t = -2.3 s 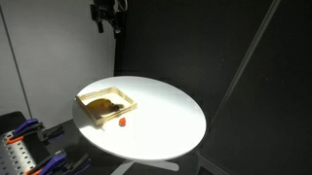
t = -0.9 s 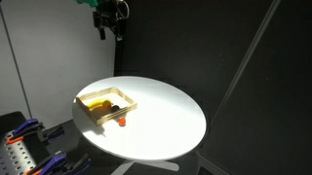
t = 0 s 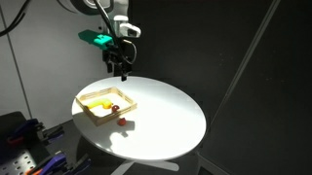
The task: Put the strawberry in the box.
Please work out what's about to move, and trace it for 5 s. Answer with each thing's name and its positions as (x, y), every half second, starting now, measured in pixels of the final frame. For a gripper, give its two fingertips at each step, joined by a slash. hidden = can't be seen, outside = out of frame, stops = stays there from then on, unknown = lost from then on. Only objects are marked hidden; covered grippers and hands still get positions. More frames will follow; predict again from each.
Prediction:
gripper: (123, 81)/(110, 73) (128, 97)/(114, 90) (128, 107)/(115, 100) (129, 113)/(117, 107) (131, 121)/(120, 114) (132, 121)/(122, 114) (132, 120)/(122, 113) (128, 123)/(119, 116) (129, 124)/(119, 116) (129, 126)/(120, 118) (129, 126)/(120, 119)

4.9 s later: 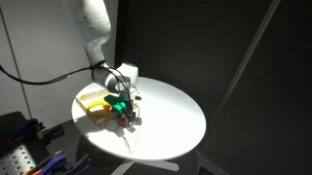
red strawberry: (122, 122) (122, 122) (124, 124) (126, 123) (128, 116) (128, 105) (125, 96) (120, 94) (114, 96) stops
gripper: (129, 126)/(120, 119) (129, 127)/(120, 119) (127, 127)/(122, 123) (130, 126)/(125, 123) (132, 119)/(127, 116) (131, 106)/(125, 104) (128, 97)/(123, 94) (124, 96)/(118, 94) (117, 98)/(111, 95) (114, 98)/(109, 96) (117, 97)/(112, 95)

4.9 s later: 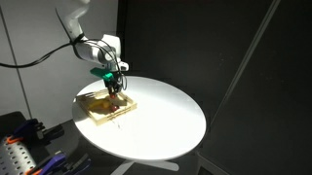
red strawberry: (113, 96) (115, 97) (118, 98) (119, 99) (121, 102) (126, 104) stops
gripper: (116, 97)/(111, 95) (120, 97)/(116, 94) (122, 98)/(118, 96) (122, 101)/(118, 99) (122, 103)/(118, 101) (124, 103)/(116, 99) (125, 103)/(116, 99) (124, 101)/(114, 96) (122, 99)/(111, 94) (117, 99)/(104, 94) (109, 96)/(96, 90)

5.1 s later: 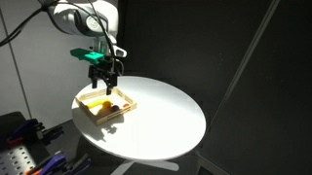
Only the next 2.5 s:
gripper: (108, 95)/(95, 89) (102, 91)/(89, 84) (93, 83)/(80, 76) (88, 75)/(76, 67) (87, 70)/(75, 63) (87, 70)/(75, 62)

